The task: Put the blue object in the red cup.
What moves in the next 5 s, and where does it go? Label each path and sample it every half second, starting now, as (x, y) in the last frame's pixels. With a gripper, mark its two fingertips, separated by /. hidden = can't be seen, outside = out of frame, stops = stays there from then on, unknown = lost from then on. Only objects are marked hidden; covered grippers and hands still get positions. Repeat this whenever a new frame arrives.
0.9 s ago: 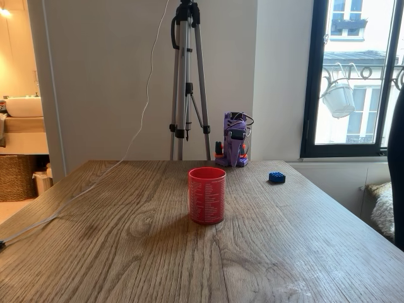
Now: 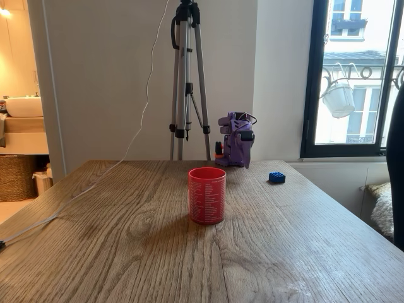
blue toy block: (277, 178) (277, 178) (277, 178) (277, 178) (277, 178) (277, 178) (276, 178) (276, 178) (263, 149) (245, 135) (219, 145)
purple robot gripper: (246, 167)/(247, 169) (258, 167)/(259, 169) (271, 167)/(272, 169) (279, 167)/(284, 170) (274, 168)/(295, 172) (272, 171)/(291, 175) (271, 175)/(283, 179) (270, 178)/(276, 182) (258, 151)/(257, 155) (240, 138)/(235, 142) (214, 147)/(209, 150)

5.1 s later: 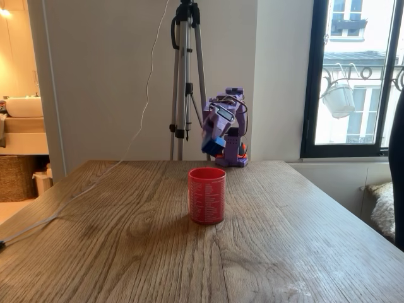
blue toy block: (213, 146) (227, 147) hidden hidden hidden hidden hidden hidden hidden hidden hidden
purple robot gripper: (208, 148)/(203, 152) (220, 148)/(215, 152) (218, 150)/(212, 156) (213, 153)/(204, 161) (207, 155)/(196, 167) (215, 153)/(207, 162) (227, 149)/(223, 155) (239, 145)/(239, 147) (240, 151)/(240, 153) (238, 160)/(238, 162) (237, 166)/(237, 167)

